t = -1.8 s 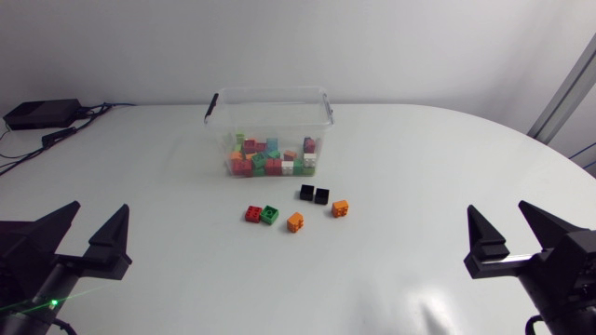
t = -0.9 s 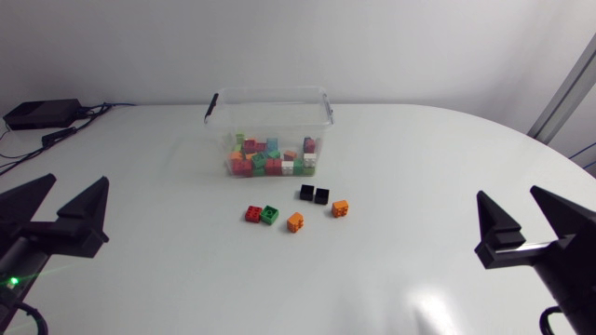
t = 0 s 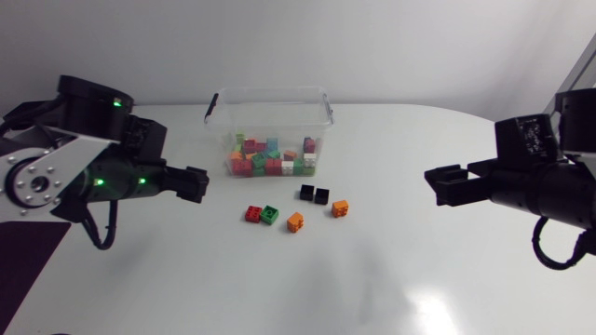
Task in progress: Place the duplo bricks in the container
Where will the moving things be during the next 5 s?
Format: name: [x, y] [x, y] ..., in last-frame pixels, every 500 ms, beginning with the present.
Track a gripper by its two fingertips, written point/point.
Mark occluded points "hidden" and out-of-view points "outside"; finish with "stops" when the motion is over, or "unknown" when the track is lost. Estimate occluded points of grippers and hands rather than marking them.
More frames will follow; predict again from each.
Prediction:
red duplo brick: [253, 214] [253, 214] [253, 214] [253, 216] [250, 216] [244, 192] [246, 146] [250, 104] [247, 99] [247, 137] hidden
orange duplo brick: [340, 208] [340, 208] [340, 208] [340, 208] [340, 208] [340, 208] [341, 208] hidden [340, 130] hidden hidden
robot's left gripper: [173, 177]/[211, 187] [212, 192]/[240, 208] [241, 198]/[247, 227] [255, 208]/[253, 228] [251, 221]/[249, 233] [244, 194]/[242, 206] [245, 151]/[246, 164] [247, 93]/[255, 104] [240, 93]/[251, 100] [225, 88]/[252, 104] [228, 125]/[250, 153]
robot's right gripper: [420, 181]/[465, 174] [385, 203]/[423, 190] [364, 228]/[392, 207] [355, 235]/[381, 213] [338, 221]/[365, 203] [330, 220]/[355, 207] [335, 218]/[346, 212] [340, 194]/[351, 188] [338, 148]/[350, 143] [319, 87]/[332, 82] [295, 93]/[306, 88]

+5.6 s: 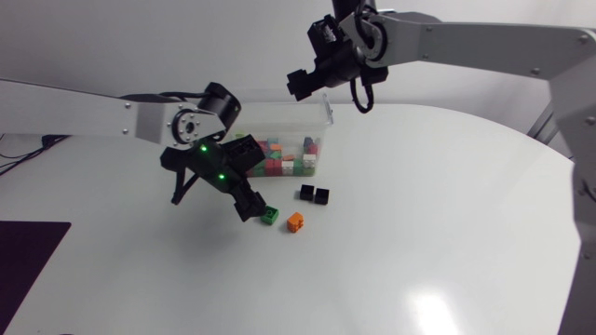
green duplo brick: [269, 215] [269, 216] [268, 216] [267, 200] [268, 162] [262, 141] [248, 146] [240, 151] [242, 152] [242, 152] hidden
black duplo brick: [321, 195] [321, 195] [321, 195] [321, 195] [321, 195] [324, 190] [332, 178] [332, 151] [304, 98] [284, 93] [294, 136]
robot's left gripper: [248, 192]/[265, 219] [256, 201]/[279, 221] [261, 214]/[277, 227] [263, 218]/[272, 225] [256, 173]/[266, 181] [259, 124]/[270, 132] [256, 106]/[267, 112] [245, 92]/[266, 102] [221, 101]/[252, 118] [214, 138]/[239, 166] [252, 187]/[271, 218]
robot's right gripper: [293, 94]/[322, 82] [329, 116]/[363, 101] [338, 172]/[368, 153] [342, 191]/[360, 171] [323, 207]/[332, 183] [319, 212]/[325, 195] [324, 204]/[327, 196] [332, 169]/[336, 159] [301, 111]/[309, 102] [278, 104]/[287, 98] [276, 105]/[299, 91]

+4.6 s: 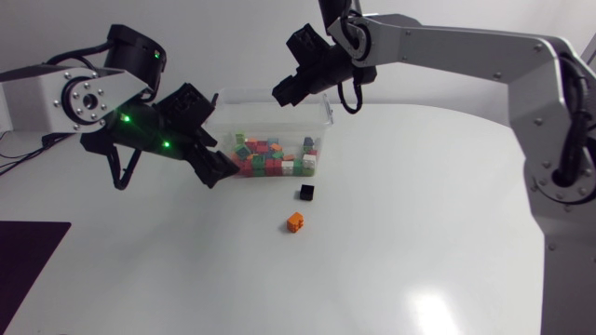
green duplo brick: [242, 152] hidden hidden hidden hidden hidden [242, 152] [242, 152] [242, 152] [241, 156] [236, 163]
orange duplo brick: [295, 222] [295, 222] [295, 222] [292, 225] hidden [250, 172] [235, 140] [237, 121] [244, 88] [263, 141] [264, 153]
black duplo brick: [280, 94] [297, 146] [297, 146] hidden hidden [297, 146] hidden hidden [297, 146] stops
robot's left gripper: [217, 149]/[240, 177] [259, 194]/[278, 224] [277, 201]/[298, 224] [289, 222]/[300, 234] [272, 223]/[278, 229] [241, 180]/[247, 185] [228, 149]/[235, 155] [227, 138]/[235, 144] [242, 89]/[250, 93] [231, 92]/[255, 102] [207, 67]/[241, 80]
robot's right gripper: [276, 102]/[285, 97] [284, 100]/[309, 88] [338, 120]/[368, 109] [348, 152]/[381, 146] [315, 188]/[349, 183] [290, 196]/[320, 193] [298, 197]/[318, 195] [312, 193]/[324, 192] [315, 136]/[329, 135] [311, 110]/[325, 110] [293, 87]/[307, 87]

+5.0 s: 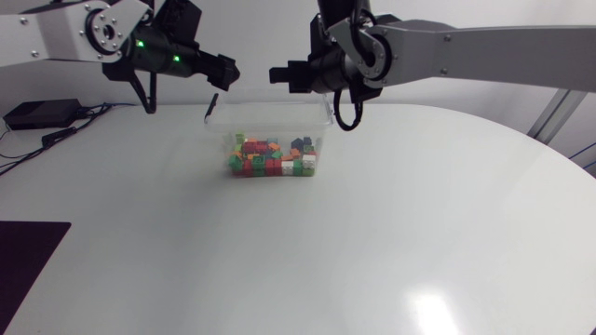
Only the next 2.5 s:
robot's left gripper: [207, 67]/[241, 80] [176, 66]/[214, 81] [133, 60]/[178, 78] [109, 84]/[159, 107] [65, 110]/[123, 132] [53, 158]/[113, 174]
robot's right gripper: [293, 87]/[307, 87] [280, 100]/[308, 98] [333, 76]/[373, 71] [418, 90]/[469, 83] [476, 115]/[535, 107] [492, 150]/[557, 143]

